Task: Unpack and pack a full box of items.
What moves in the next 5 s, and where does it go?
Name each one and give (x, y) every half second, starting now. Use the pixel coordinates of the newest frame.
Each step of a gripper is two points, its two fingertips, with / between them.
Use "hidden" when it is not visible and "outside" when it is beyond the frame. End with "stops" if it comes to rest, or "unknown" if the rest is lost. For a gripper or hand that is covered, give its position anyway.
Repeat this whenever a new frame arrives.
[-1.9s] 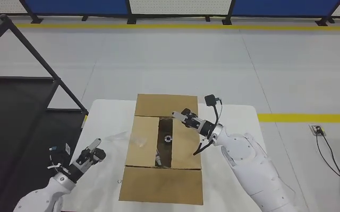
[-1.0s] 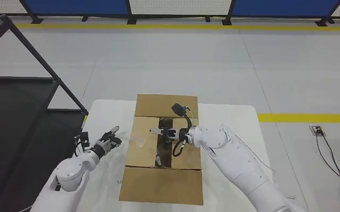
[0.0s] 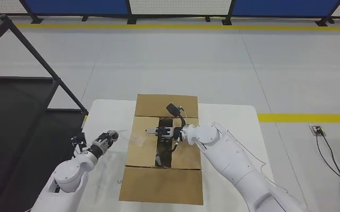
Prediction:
clear tape strip: (127, 137) (124, 137) (122, 137) (119, 137) (118, 136) (117, 136) (115, 136) (113, 136) (115, 135) (117, 134) (118, 133)
robot's left gripper: (115, 131)/(115, 131) (110, 132)/(110, 132) (104, 135)/(104, 134) (100, 134)/(100, 134) (96, 135)/(96, 135) (98, 139)/(94, 130) (97, 141)/(92, 130) (97, 147)/(87, 128) (100, 148)/(92, 129) (102, 147)/(94, 128) (103, 147)/(95, 128)
robot's right gripper: (146, 130)/(158, 136) (151, 132)/(151, 132) (150, 131)/(150, 131) (151, 131)/(151, 131) (151, 130)/(151, 130) (151, 131)/(151, 131) (151, 131)/(151, 131) (151, 131)/(151, 131) (150, 126)/(159, 130) (148, 117)/(162, 118) (132, 134)/(150, 127)

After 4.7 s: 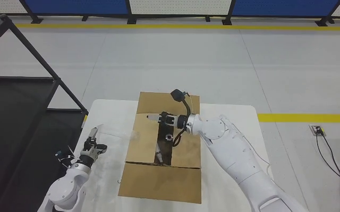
clear tape strip: (118, 133) (118, 133) (119, 133) (119, 133) (119, 133) (119, 132) (123, 136) (124, 139) stops
robot's left gripper: (102, 147)/(94, 128) (104, 147)/(96, 128) (104, 148)/(96, 129) (105, 147)/(97, 129) (105, 147)/(97, 129) (104, 147)/(96, 129) (100, 147)/(91, 129) (108, 156)/(106, 137) (109, 156)/(111, 139) (105, 161)/(108, 147) (111, 156)/(120, 144)
robot's right gripper: (148, 117)/(162, 118) (125, 137)/(142, 126) (118, 135)/(137, 123) (118, 138)/(134, 127) (121, 135)/(128, 130) (124, 133)/(124, 133) (125, 133)/(125, 133) (121, 134)/(127, 130) (116, 136)/(132, 126) (117, 134)/(135, 124) (118, 133)/(137, 123)

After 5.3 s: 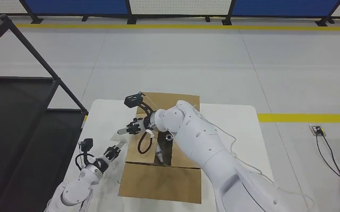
clear tape strip: (123, 138) (123, 138) (123, 138) (123, 138) (122, 138) (122, 138) (122, 138) (121, 135) (120, 131) stops
robot's left gripper: (113, 151)/(125, 140) (110, 145)/(123, 133) (103, 145)/(113, 130) (111, 147)/(122, 134) (98, 147)/(118, 141) (96, 140)/(125, 144) (97, 138)/(126, 144) (88, 127)/(119, 128) (90, 125)/(115, 126) (105, 125)/(105, 125) (103, 126)/(103, 126)

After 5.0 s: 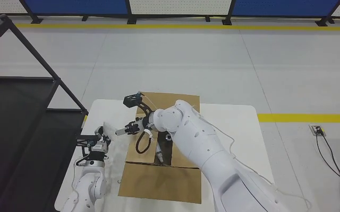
clear tape strip: (118, 132) (117, 132) (117, 132) (116, 133) (114, 133) (112, 134) (112, 134) (112, 134) (113, 136) (116, 137) (117, 138)
robot's left gripper: (103, 126)/(103, 126) (101, 127)/(101, 127) (100, 128)/(100, 128) (98, 130)/(98, 130) (97, 131)/(100, 130) (83, 136)/(108, 131) (85, 136)/(111, 132) (86, 137)/(113, 133) (83, 138)/(112, 133) (78, 141)/(109, 135) (76, 147)/(107, 141)
robot's right gripper: (116, 134)/(139, 123) (116, 129)/(139, 118) (116, 136)/(136, 127) (118, 134)/(134, 128) (121, 135)/(140, 133) (122, 134)/(140, 131) (117, 137)/(135, 134) (114, 136)/(133, 135) (116, 135)/(137, 136) stops

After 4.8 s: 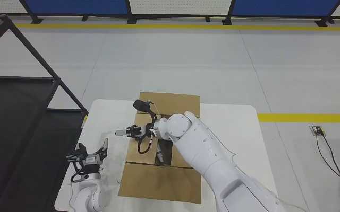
brown cardboard box: (163, 145) (163, 145) (163, 145) (163, 145) (163, 145) (163, 145) (163, 145) (164, 141) (164, 137) (164, 141) (164, 142)
robot's left gripper: (77, 145)/(108, 139) (78, 148)/(108, 142) (76, 150)/(106, 144) (82, 157)/(107, 159) (97, 166)/(114, 170) (115, 182)/(119, 184) (127, 194)/(129, 195) (132, 185)/(125, 187) (131, 165)/(129, 165) (130, 160)/(133, 159) (131, 155)/(138, 153)
robot's right gripper: (115, 134)/(137, 134) (113, 134)/(134, 133) (117, 128)/(135, 126) (142, 122)/(154, 117) (143, 121)/(154, 117) (160, 116)/(168, 109) (174, 103)/(184, 100) (194, 98)/(206, 102) (187, 103)/(198, 108) (188, 99)/(193, 102) (178, 107)/(185, 115)

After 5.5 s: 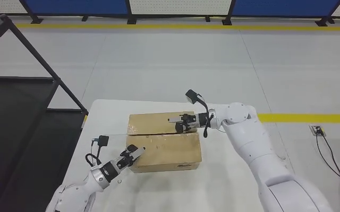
clear tape strip: (116, 139) (116, 139) (116, 139) (116, 139) (116, 139) (116, 139) (115, 137) (113, 136) (110, 133) (111, 130) (112, 129)
robot's left gripper: (135, 149)/(144, 149) (130, 148)/(137, 148) (123, 143)/(124, 140) (105, 151)/(93, 142) (110, 151)/(102, 135) (117, 143)/(107, 125) (114, 133)/(100, 116) (102, 130)/(84, 117) (95, 127)/(77, 117) (91, 121)/(74, 113) (105, 117)/(95, 110)
robot's right gripper: (169, 120)/(177, 128) (172, 118)/(176, 125) (172, 128)/(176, 134) (172, 128)/(177, 134) (169, 131)/(176, 136) (170, 132)/(177, 136) (171, 131)/(178, 136) (173, 128)/(180, 134) stops

